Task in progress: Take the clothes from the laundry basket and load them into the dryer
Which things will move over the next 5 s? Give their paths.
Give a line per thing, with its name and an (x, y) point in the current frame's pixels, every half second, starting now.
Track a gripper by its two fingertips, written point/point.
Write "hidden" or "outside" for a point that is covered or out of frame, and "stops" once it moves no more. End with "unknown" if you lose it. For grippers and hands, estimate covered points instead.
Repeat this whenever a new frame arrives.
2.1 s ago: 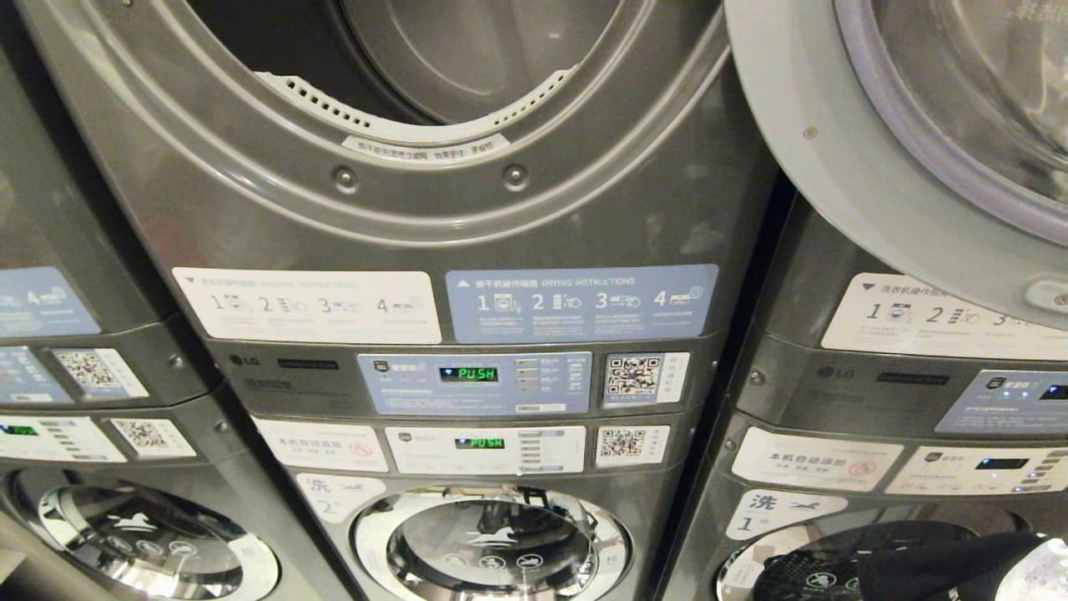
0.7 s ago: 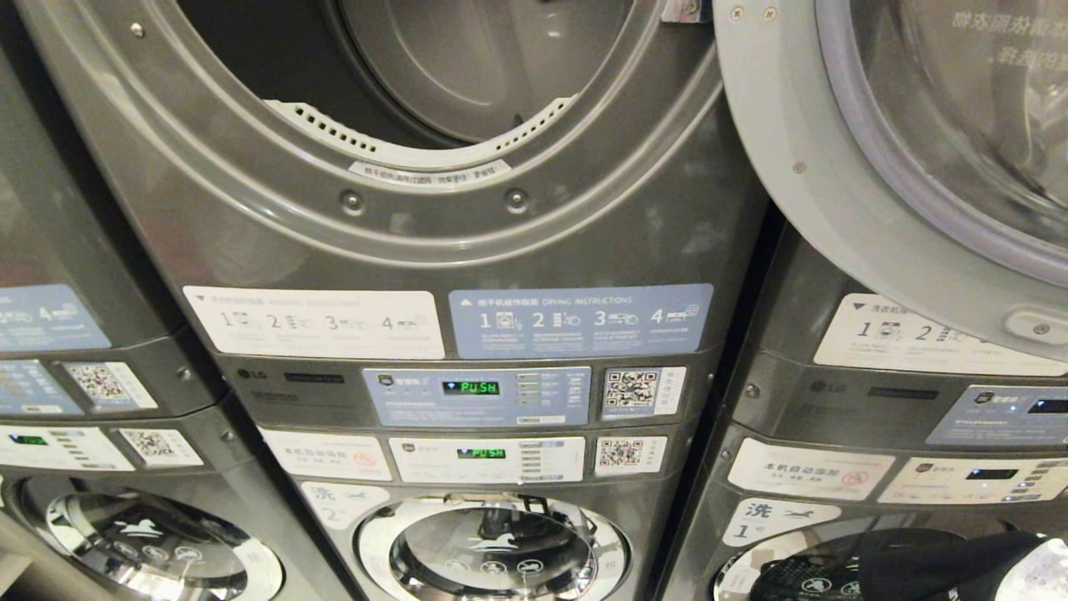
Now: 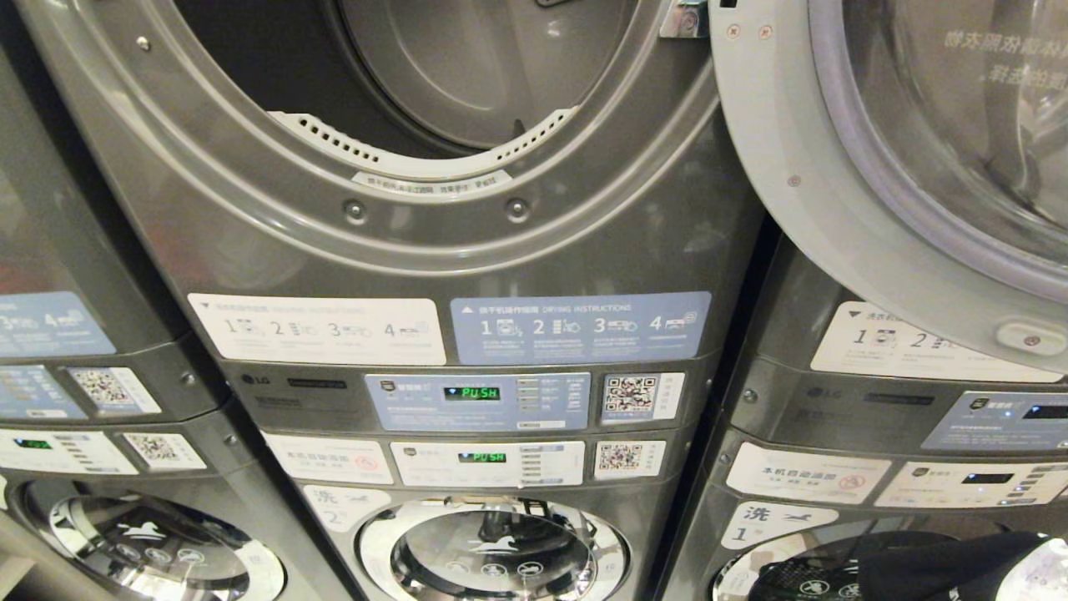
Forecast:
black printed T-shirt: (965, 571) (965, 571) (965, 571) (962, 571) (966, 571) (968, 571) (965, 570) (965, 569) (975, 574) (966, 577) (1015, 571)

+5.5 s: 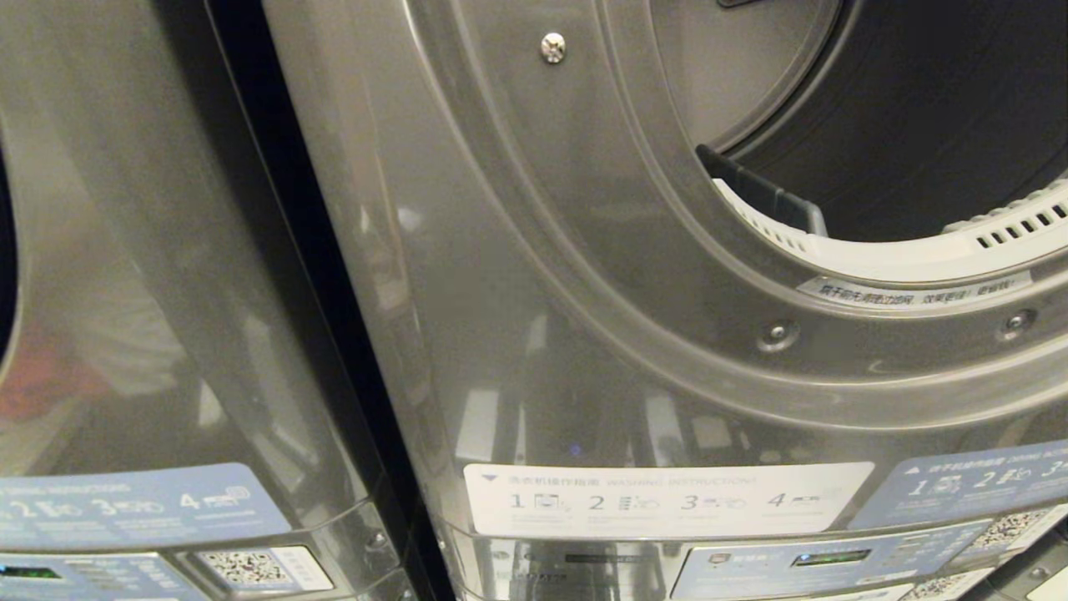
black printed T-shirt: hidden (1016, 319) (993, 225) (932, 194) (922, 192) (921, 203) (937, 271) (940, 280) stops
robot's right gripper: outside outside outside outside outside (804, 1)/outside (854, 41)/(948, 60) (1052, 53)/outside outside (1008, 340)/outside (1015, 330)/outside

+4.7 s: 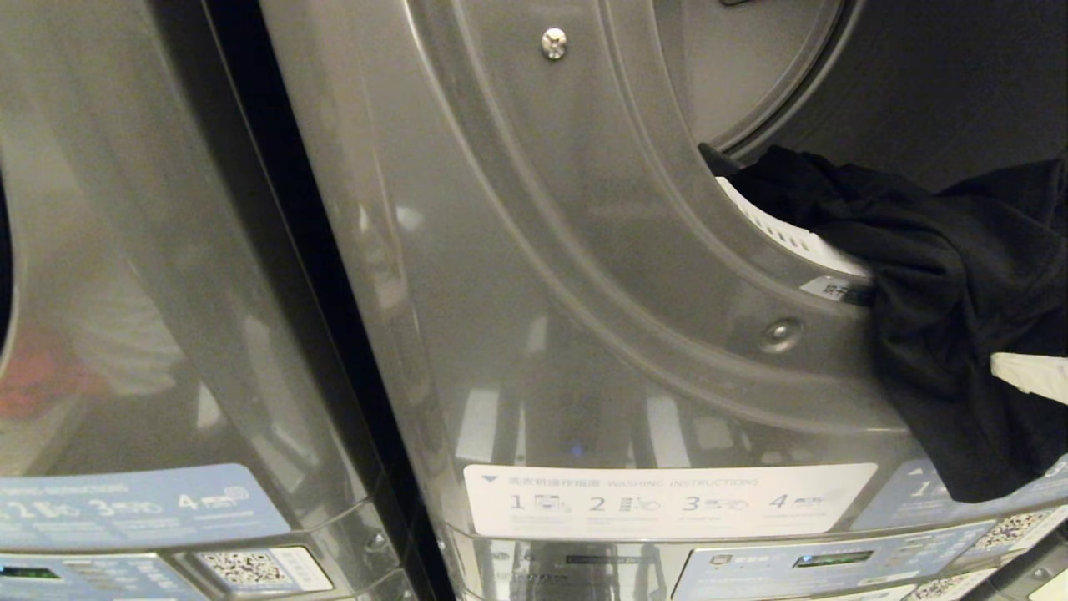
black printed T-shirt: (940, 280) (942, 265) (948, 225) (906, 142) (874, 155) (868, 173) (869, 201) stops
robot's right gripper: (995, 344)/outside (1055, 302)/(1059, 300) (1065, 91)/outside outside (792, 2)/outside outside outside outside outside/(1065, 7) (1057, 162)/outside (1052, 232)/(1055, 231)

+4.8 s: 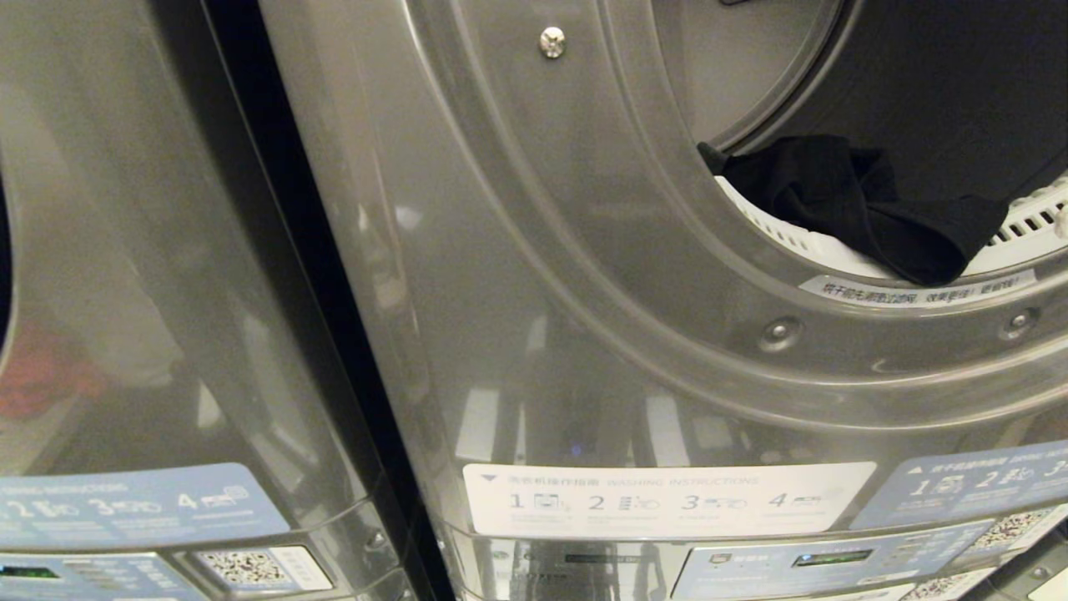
black printed T-shirt: (866, 204) (866, 204) (855, 201) (836, 193) (827, 187) (824, 189) (827, 195) (819, 195) stops
robot's right gripper: (1066, 206)/outside (1017, 241)/(1020, 240) (953, 244)/(957, 243) (901, 220)/(905, 218) (863, 205)/(866, 204) (835, 122)/(839, 122) (883, 88)/(886, 88) outside outside outside outside

